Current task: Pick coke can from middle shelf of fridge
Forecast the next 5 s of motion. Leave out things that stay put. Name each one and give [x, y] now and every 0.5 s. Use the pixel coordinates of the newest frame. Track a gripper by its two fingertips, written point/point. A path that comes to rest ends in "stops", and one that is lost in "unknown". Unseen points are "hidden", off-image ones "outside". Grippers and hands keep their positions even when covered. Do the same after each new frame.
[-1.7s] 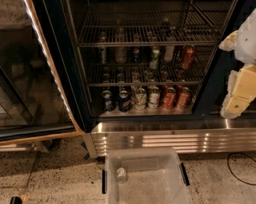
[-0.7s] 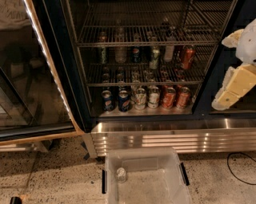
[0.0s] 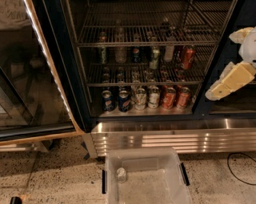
robot gripper with yellow fingers: [207, 95]/[230, 37] [204, 95]/[226, 37] [194, 95]/[221, 45] [183, 93]/[216, 51] [177, 85]/[216, 50] [173, 85]/[212, 52] [164, 86]/[201, 58] [155, 85]/[193, 68] [153, 85]/[192, 71] [152, 83]/[191, 71] [152, 80]/[186, 72]

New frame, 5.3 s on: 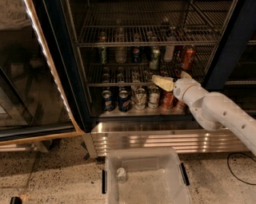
robot gripper with yellow fingers: [153, 77]/[182, 72] [158, 73]/[179, 72] [161, 74]/[185, 73] [165, 76]/[191, 75] [166, 76]/[194, 75] [169, 72]/[192, 71] [171, 69]/[193, 69] [172, 66]/[195, 66] [174, 61]/[196, 61] [172, 61]/[198, 61] [172, 60]/[199, 61]

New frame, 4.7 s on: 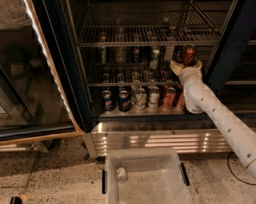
robot gripper with yellow fingers: [172, 61]/[199, 61] [173, 60]/[198, 60] [173, 59]/[198, 59] [174, 57]/[199, 58] [176, 56]/[200, 58] [177, 54]/[202, 58] [177, 53]/[202, 57] [176, 52]/[201, 56] [178, 52]/[199, 55] [180, 52]/[197, 55] [180, 53]/[197, 55]

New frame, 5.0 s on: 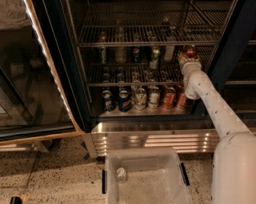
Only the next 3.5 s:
red coke can: [188, 57] [189, 56] [188, 57] [186, 59] [184, 62] [182, 64] [180, 66] [178, 67]
robot gripper with yellow fingers: [180, 53]/[197, 55] [181, 53]/[198, 55] [180, 54]/[197, 57] [178, 56]/[195, 58] [176, 58]/[193, 61] [173, 60]/[191, 63] [171, 63]/[189, 65] [169, 64]/[187, 66]

